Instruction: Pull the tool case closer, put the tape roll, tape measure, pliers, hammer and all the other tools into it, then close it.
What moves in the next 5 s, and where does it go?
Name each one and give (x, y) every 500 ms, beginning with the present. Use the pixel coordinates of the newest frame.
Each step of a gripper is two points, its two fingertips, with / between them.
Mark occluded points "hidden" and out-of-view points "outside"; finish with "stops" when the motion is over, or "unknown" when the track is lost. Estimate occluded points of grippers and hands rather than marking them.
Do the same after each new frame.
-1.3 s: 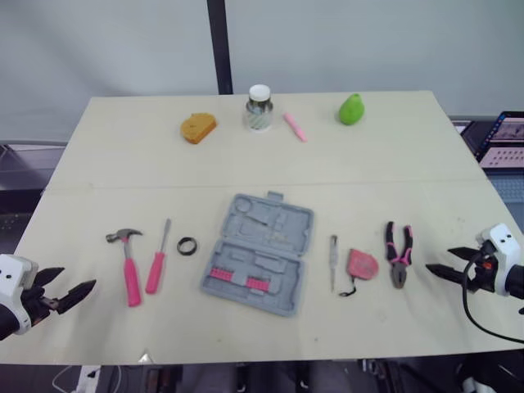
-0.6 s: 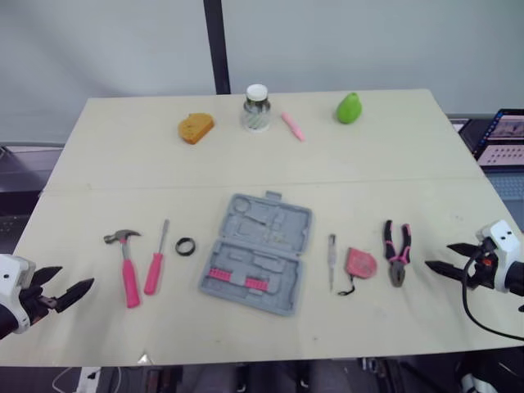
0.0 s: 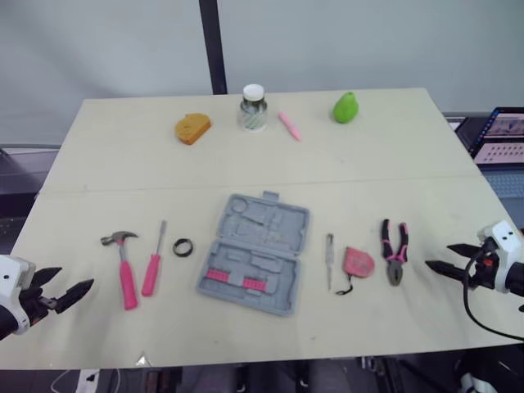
gray tool case: (258, 255) (258, 255) (258, 255) (258, 255) (259, 255) (260, 255) (262, 260) (264, 275) (264, 291) (265, 298) (266, 305)
left gripper: (62, 268)/(94, 279) (116, 255)/(137, 263) (169, 243)/(180, 247) (214, 235)/(216, 237) (220, 236)/(222, 237) (226, 235)/(228, 237) (226, 242)/(228, 245) (223, 262)/(224, 264) (222, 278)/(224, 280) (222, 286)/(224, 288) (222, 294)/(224, 295)
right gripper: (446, 246)/(425, 262) (398, 251)/(383, 261) (349, 255)/(342, 261) (310, 258)/(308, 260) (307, 257)/(306, 259) (305, 256)/(303, 258) (305, 258)/(304, 260) (305, 267)/(303, 269) (307, 282)/(305, 283) (308, 288)/(307, 289) (309, 294)/(308, 296)

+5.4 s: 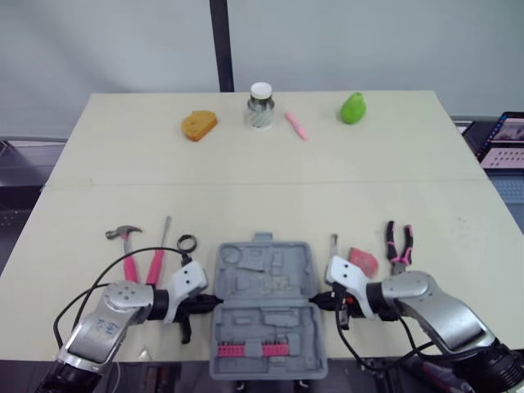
left gripper: (222, 300)/(224, 301) (221, 305)/(223, 307) (220, 308)/(222, 310) (220, 306)/(222, 308) (220, 306)/(222, 308) (220, 307)/(221, 309) (202, 309)/(203, 311) (121, 267)/(144, 277) (36, 277)/(73, 276) (43, 268)/(80, 269) (72, 251)/(106, 257)
right gripper: (310, 299)/(309, 300) (310, 303)/(309, 305) (310, 306)/(308, 308) (310, 308)/(308, 309) (310, 309)/(309, 311) (312, 309)/(310, 310) (325, 307)/(323, 308) (398, 268)/(388, 278) (448, 247)/(425, 256) (441, 234)/(418, 244) (423, 219)/(402, 234)

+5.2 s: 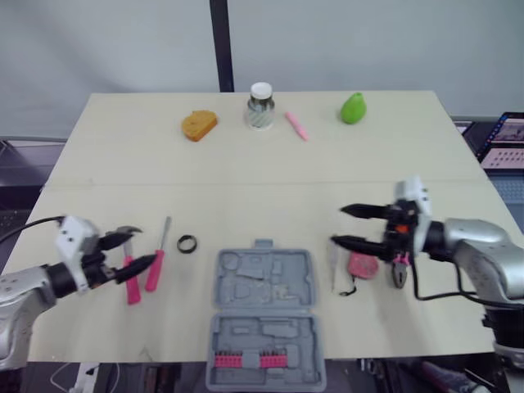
black tape roll: (187, 245) (187, 245) (187, 245) (184, 245) (183, 246) (183, 246) (183, 246) (184, 245) (184, 244) (194, 244) (220, 247)
left gripper: (133, 234)/(157, 255) (181, 233)/(190, 247) (192, 237)/(193, 245) (185, 242)/(189, 248) (182, 244)/(187, 251) (183, 244)/(187, 251) (185, 248)/(187, 252) (186, 247)/(188, 251) (187, 247)/(189, 250) (198, 247)/(201, 250) (225, 250)/(227, 252)
right gripper: (340, 210)/(331, 238) (275, 227)/(276, 267) (271, 221)/(268, 260) (270, 225)/(266, 263) (270, 227)/(265, 264) (270, 227)/(264, 264) (269, 227)/(264, 264) (270, 227)/(264, 265) (270, 227)/(265, 266) (280, 226)/(276, 266) (303, 222)/(302, 263)

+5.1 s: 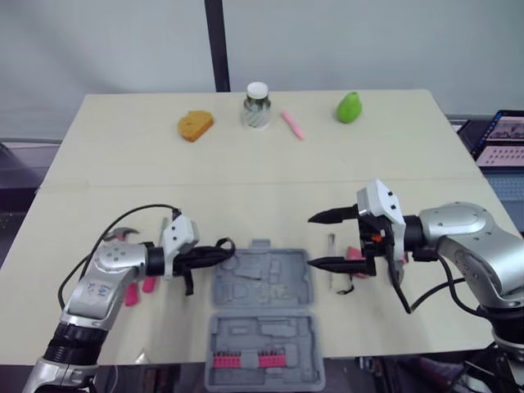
black tape roll: (225, 247) (227, 254) (229, 259) stops
left gripper: (230, 251)/(232, 253) (231, 257)/(233, 260) (232, 262)/(234, 265) (232, 264)/(234, 267) (230, 258)/(234, 269) (226, 241)/(234, 270) (228, 245)/(235, 257) (231, 248)/(236, 260) (232, 254)/(237, 265) (233, 253)/(236, 260) (234, 254)/(236, 258)

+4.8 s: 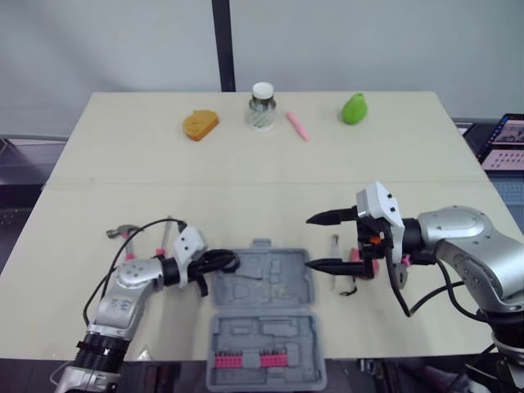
left gripper: (233, 253)/(236, 257) (234, 256)/(236, 260) (234, 256)/(235, 259) (235, 254)/(237, 257) (237, 257)/(239, 261) (237, 258)/(239, 262) (184, 252)/(198, 261) (118, 244)/(146, 260) (28, 277)/(67, 282) (52, 265)/(88, 276) (177, 233)/(198, 263)
right gripper: (305, 222)/(304, 263) (305, 222)/(304, 263) (305, 222)/(304, 263) (305, 222)/(303, 263) (305, 221)/(303, 262) (305, 221)/(302, 262) (350, 224)/(339, 255) (407, 228)/(386, 246) (458, 243)/(433, 254) (447, 242)/(423, 255) (395, 247)/(370, 262)

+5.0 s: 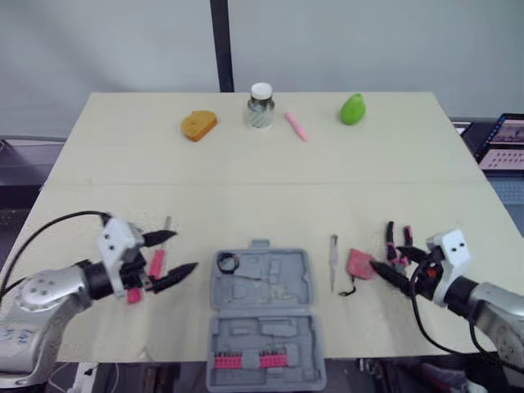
pink tape measure: (362, 265) (362, 265) (362, 265) (362, 265) (362, 265) (362, 265) (362, 267) (361, 275) (359, 288) (357, 301) (357, 309)
left gripper: (177, 233)/(198, 263) (239, 255)/(247, 301) (249, 256)/(256, 302) (255, 257)/(261, 304) (258, 258)/(263, 306) (260, 259)/(265, 307) (262, 261)/(267, 309) (264, 266)/(268, 316) (263, 273)/(266, 323) (262, 279)/(264, 331) (260, 287)/(262, 340)
right gripper: (395, 247)/(370, 262) (375, 278)/(346, 293) (368, 282)/(347, 291) (363, 284)/(350, 289) (358, 283)/(350, 286) (353, 283)/(348, 286) (355, 288)/(352, 290) (361, 297)/(356, 302) (367, 308)/(355, 320) (372, 319)/(354, 338) (376, 299)/(367, 334)

